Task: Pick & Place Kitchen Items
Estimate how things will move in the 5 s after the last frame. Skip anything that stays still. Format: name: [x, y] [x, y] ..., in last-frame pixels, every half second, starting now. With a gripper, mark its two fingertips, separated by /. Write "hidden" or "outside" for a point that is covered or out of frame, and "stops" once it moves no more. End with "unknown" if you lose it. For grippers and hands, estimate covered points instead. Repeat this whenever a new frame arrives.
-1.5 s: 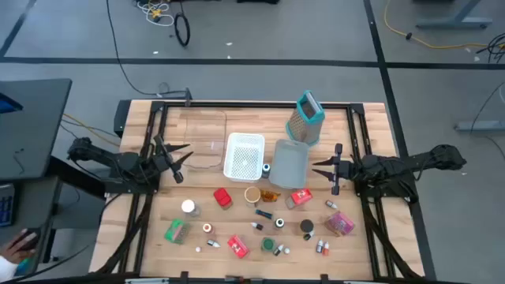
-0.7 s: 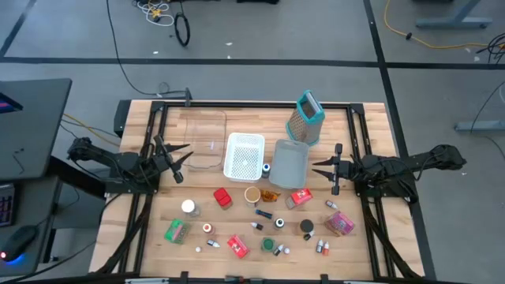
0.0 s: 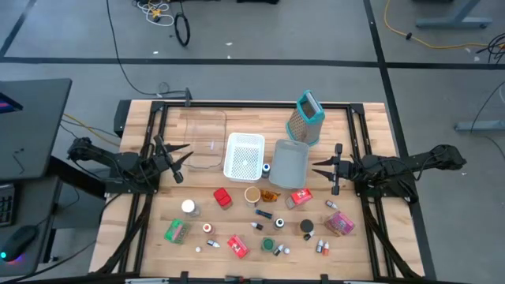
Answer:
robot's left gripper: [190, 145]/[193, 152] [190, 145]/[193, 152] [190, 145]/[193, 152] [190, 145]/[193, 152] [190, 145]/[193, 152] [191, 147]/[194, 153] [193, 163]/[193, 171] [181, 146]/[182, 154] [187, 146]/[188, 155] [196, 140]/[199, 147] [197, 140]/[201, 147]
robot's right gripper: [312, 170]/[312, 164] [312, 170]/[312, 164] [312, 169]/[312, 164] [312, 169]/[312, 164] [315, 167]/[315, 161] [328, 156]/[329, 150] [316, 154]/[317, 149] [317, 149]/[319, 142] [298, 143]/[301, 134] [268, 153]/[270, 144] [262, 167]/[263, 160]

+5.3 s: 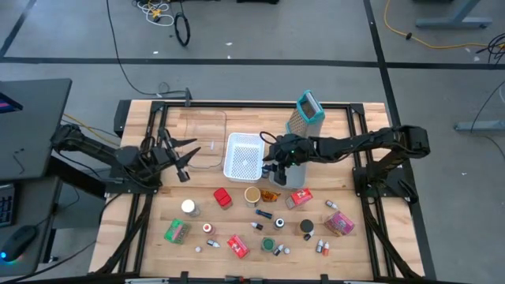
small blue bottle with white cap: [266, 170] [269, 164] [272, 159] [278, 153] [289, 149] [282, 148] stops
robot's right gripper: [263, 169]/[263, 161] [264, 166]/[265, 163] [265, 163]/[265, 162] [282, 145]/[282, 143] [289, 143]/[290, 142] [281, 141]/[282, 140] [278, 143]/[280, 139] [277, 162]/[277, 157] [280, 195]/[277, 189] [280, 221]/[275, 215] [277, 227]/[272, 218]

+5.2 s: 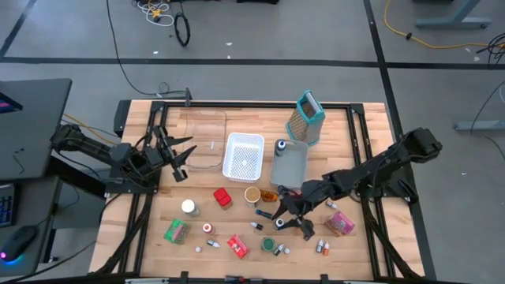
small black bottle with white cap: [279, 224] [279, 224] [280, 226] [283, 199] [285, 171] [290, 152] [289, 148] stops
robot's left gripper: [193, 138]/[197, 146] [193, 138]/[197, 146] [193, 138]/[197, 146] [193, 138]/[197, 146] [193, 138]/[197, 146] [193, 138]/[197, 146] [193, 138]/[197, 146] [193, 138]/[197, 146] [193, 138]/[197, 146] [193, 138]/[197, 146] [203, 162]/[203, 171]
robot's right gripper: [277, 230]/[272, 220] [280, 229]/[276, 221] [278, 227]/[277, 225] [282, 221]/[280, 218] [288, 175]/[288, 172] [289, 147]/[290, 145] [288, 144]/[289, 142] [285, 142]/[286, 139] [284, 142]/[287, 138] [284, 141]/[288, 134] [287, 130]/[292, 123]

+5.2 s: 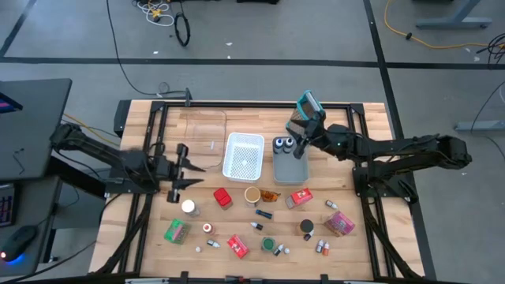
small red bottle with white cap: [208, 230] [208, 230] [208, 230] [208, 230] [208, 230] [208, 230] [208, 229] [210, 225] [220, 213] [226, 200] [229, 193]
robot's left gripper: [207, 172]/[205, 181] [224, 191]/[221, 201] [220, 208]/[215, 221] [213, 215]/[209, 227] [211, 221]/[206, 233] [213, 225]/[208, 236] [212, 227]/[207, 237] [216, 224]/[212, 233] [228, 206]/[224, 215] [234, 196]/[230, 205] [236, 189]/[233, 197]
robot's right gripper: [286, 127]/[291, 120] [286, 124]/[291, 116] [280, 137]/[283, 128] [280, 141]/[282, 132] [279, 144]/[281, 135] [279, 144]/[281, 135] [279, 144]/[281, 135] [279, 144]/[281, 135] [277, 148]/[278, 139] [255, 178]/[253, 168] [233, 196]/[231, 185]

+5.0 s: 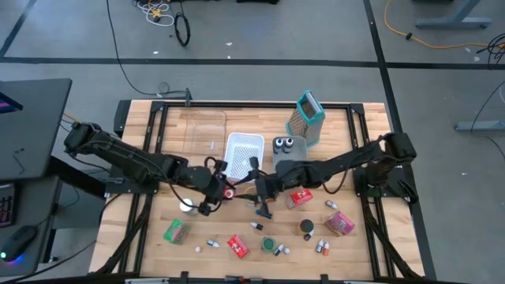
small red bottle with white cap: [229, 193] [232, 188] [234, 184] [235, 183] [261, 159] [286, 136] [299, 132] [300, 136] [301, 141] [298, 145] [297, 146]
robot's left gripper: [236, 189]/[233, 197] [240, 180]/[238, 189] [240, 178]/[239, 188] [241, 177]/[239, 189] [236, 153]/[239, 166] [227, 141]/[232, 154] [228, 146]/[232, 159] [229, 145]/[232, 158] [227, 134]/[232, 146] [230, 134]/[234, 147] [231, 135]/[234, 148]
robot's right gripper: [233, 196]/[231, 185] [231, 195]/[229, 185] [230, 183]/[230, 179] [231, 181]/[230, 178] [247, 156]/[247, 154] [283, 130]/[285, 129] [295, 128]/[296, 126] [298, 131]/[299, 129] [301, 134]/[303, 132] [295, 139]/[297, 138] [293, 139]/[297, 135]

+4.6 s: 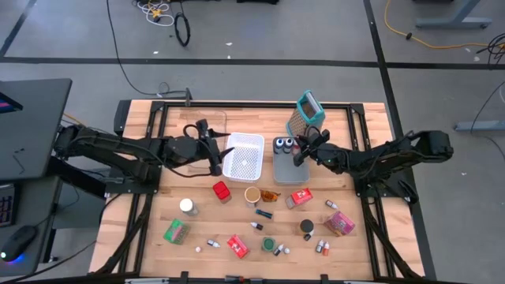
robot's left gripper: [231, 135]/[234, 147] [231, 136]/[235, 148] [233, 145]/[235, 157] [233, 145]/[236, 158] [235, 148]/[237, 160] [236, 146]/[238, 159] [239, 156]/[238, 169] [239, 166]/[236, 180] [254, 171]/[252, 183] [256, 185]/[253, 198] [256, 187]/[252, 204]
robot's right gripper: [295, 139]/[297, 137] [293, 138]/[297, 133] [284, 145]/[286, 138] [278, 159]/[278, 151] [277, 164]/[278, 152] [279, 174]/[277, 160] stops

